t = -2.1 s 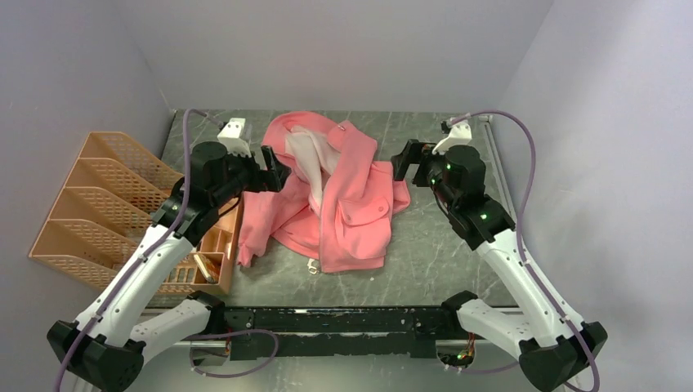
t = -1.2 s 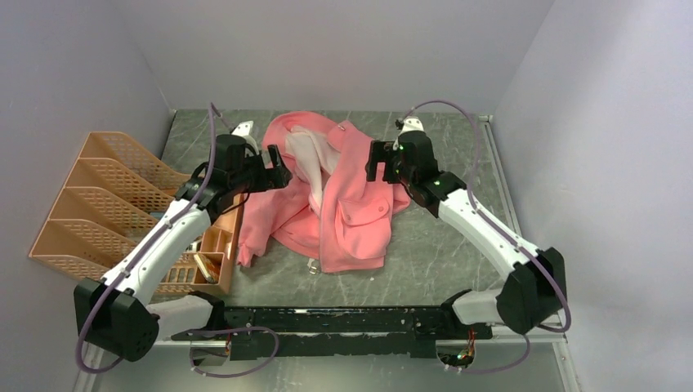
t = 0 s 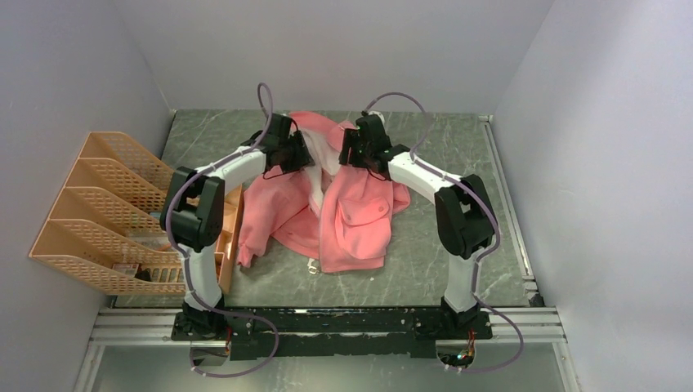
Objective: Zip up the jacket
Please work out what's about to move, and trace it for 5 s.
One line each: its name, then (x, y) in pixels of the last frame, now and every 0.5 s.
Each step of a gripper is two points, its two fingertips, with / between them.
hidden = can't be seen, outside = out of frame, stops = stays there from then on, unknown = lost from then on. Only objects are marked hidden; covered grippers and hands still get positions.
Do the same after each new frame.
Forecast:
pink jacket: (325, 195) (327, 180) (333, 170) (344, 172) (340, 195) stops
robot's left gripper: (300, 169)/(313, 163) (306, 143)/(307, 142) (290, 101)/(292, 102) (268, 89)/(271, 89) (309, 126)/(310, 126) (308, 92)/(310, 92) (319, 128)/(321, 129) (322, 149)/(324, 150) (307, 127)/(314, 128) (292, 136)/(319, 137) (303, 146)/(333, 149)
robot's right gripper: (340, 158)/(357, 160) (378, 137)/(378, 137) (416, 107)/(416, 107) (434, 97)/(434, 97) (408, 130)/(408, 130) (397, 105)/(397, 105) (406, 119)/(406, 119) (399, 149)/(399, 149) (384, 132)/(385, 132) (371, 129)/(390, 134) (370, 164)/(393, 166)

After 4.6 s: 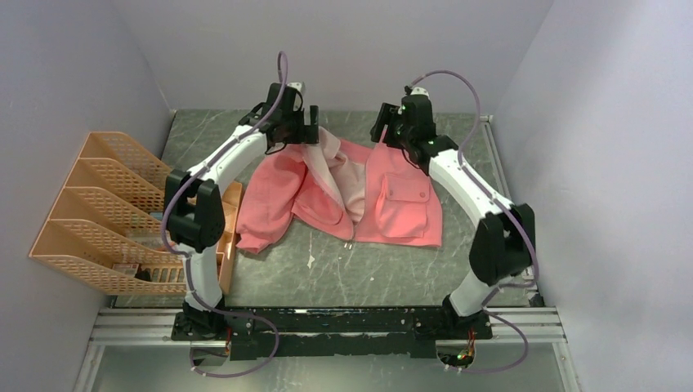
robot's left gripper: (292, 139)/(320, 140) (303, 155)/(333, 158) (297, 191)/(327, 196) (295, 203)/(323, 208) (298, 207)/(326, 212) (304, 211)/(331, 217) (305, 213)/(332, 218) stops
robot's right gripper: (371, 132)/(392, 136) (371, 176)/(393, 177) (371, 224)/(391, 224) (372, 228)/(387, 227) (388, 229)/(388, 229) (398, 243)/(398, 243) (397, 246)/(406, 246) (383, 255)/(397, 254) (378, 265)/(395, 262) (376, 269)/(393, 265) (375, 271)/(391, 267)

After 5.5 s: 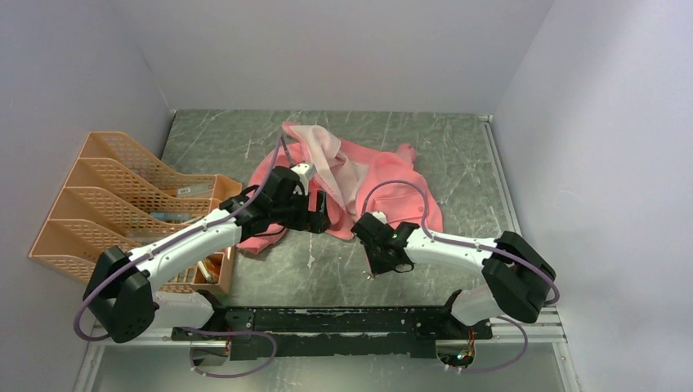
robot's left gripper: (304, 220)/(331, 225) (313, 223)/(337, 227) (333, 229)/(349, 231) (344, 233)/(352, 233) (352, 231)/(352, 231) (353, 235)/(353, 235) (353, 240)/(353, 240) (355, 240)/(355, 240) (356, 241)/(356, 241) (347, 223)/(356, 228) (343, 224)/(363, 230)
robot's right gripper: (376, 271)/(376, 271) (366, 259)/(366, 259) (358, 244)/(358, 244) (354, 239)/(354, 239) (353, 240)/(353, 240) (353, 244)/(358, 243) (350, 251)/(355, 250) (348, 251)/(352, 250) (350, 250)/(350, 250) (359, 239)/(359, 239) (381, 218)/(381, 218)

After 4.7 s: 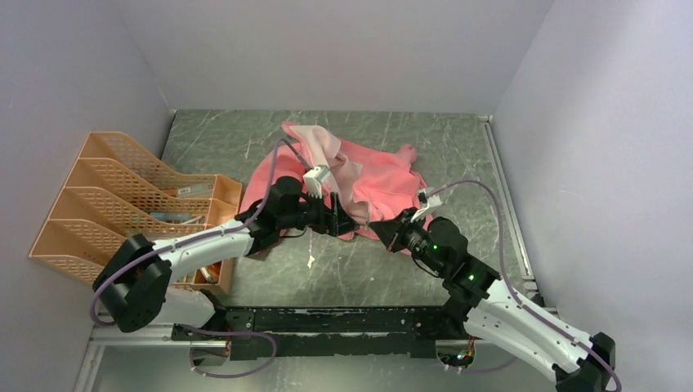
robot's left gripper: (342, 221)/(359, 226) (338, 233)/(357, 237) (331, 233)/(349, 237) (331, 228)/(350, 232) (335, 228)/(355, 234) (339, 226)/(353, 231) (343, 231)/(345, 231) (333, 224)/(335, 225) (320, 206)/(321, 206) (326, 212)/(327, 213) (329, 216)/(329, 216)
robot's right gripper: (372, 223)/(372, 223) (388, 216)/(388, 216) (390, 220)/(390, 220) (390, 221)/(390, 221) (389, 222)/(389, 222) (391, 223)/(391, 223) (391, 224)/(391, 224) (383, 226)/(383, 226) (361, 230)/(361, 230) (344, 229)/(344, 229) (339, 227)/(339, 227)

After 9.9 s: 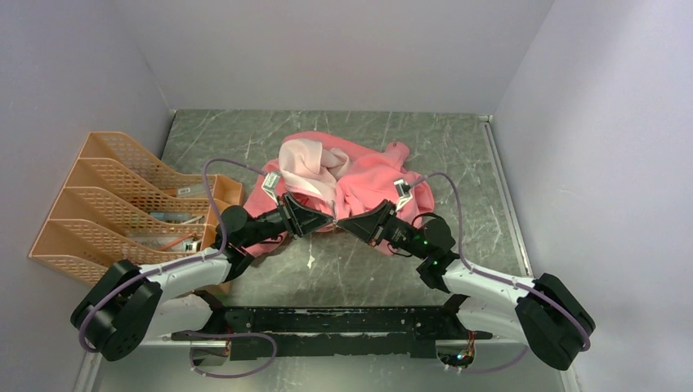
robot's left gripper: (333, 219)/(333, 219) (333, 218)/(333, 218) (332, 219)/(332, 219) (332, 219)/(332, 220) (333, 220)/(333, 221) (332, 220)/(332, 221) (335, 219)/(335, 220) (336, 217)/(336, 218) (341, 224)/(341, 225) (344, 233)/(345, 234) (347, 243)/(348, 243)
robot's right gripper: (338, 220)/(338, 220) (339, 219)/(339, 219) (340, 220)/(340, 220) (340, 220)/(340, 220) (339, 217)/(339, 217) (340, 217)/(340, 217) (342, 214)/(342, 214) (343, 212)/(343, 212) (347, 220)/(347, 220) (351, 229)/(351, 229) (353, 234)/(357, 234)

